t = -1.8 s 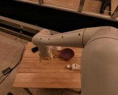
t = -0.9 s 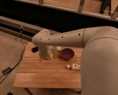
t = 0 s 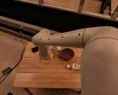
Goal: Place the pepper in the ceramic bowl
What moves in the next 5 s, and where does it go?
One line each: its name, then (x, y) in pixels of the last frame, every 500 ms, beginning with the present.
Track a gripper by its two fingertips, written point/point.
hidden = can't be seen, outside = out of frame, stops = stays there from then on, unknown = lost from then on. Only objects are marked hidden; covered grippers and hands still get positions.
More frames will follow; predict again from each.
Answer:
robot's right gripper: (41, 63)/(53, 61) (41, 63)/(53, 61) (41, 63)/(53, 61) (44, 64)/(55, 59) (49, 63)/(56, 55) (49, 61)/(53, 53) (49, 63)/(52, 55) (49, 63)/(52, 54) (49, 62)/(50, 54) stops

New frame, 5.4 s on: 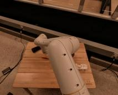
orange-red pepper: (48, 58) (48, 57) (48, 57) (48, 55) (50, 53) (54, 51) (58, 49) (62, 50) (65, 51) (66, 52) (68, 53)
robot's right gripper: (49, 59)/(50, 56) (50, 58)/(50, 57) (49, 57)/(49, 56) (49, 56)/(49, 55) (52, 55)/(52, 54) (56, 53)/(57, 52) (60, 51)/(61, 50) (63, 51)/(63, 51) (65, 52)/(66, 52) (66, 53)/(67, 53) (65, 55)/(71, 53)

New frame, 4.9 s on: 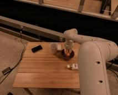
robot's right gripper: (65, 54)/(70, 53) (63, 55)/(71, 53) (63, 56)/(71, 53) (63, 55)/(71, 53) (62, 53)/(71, 51) stops

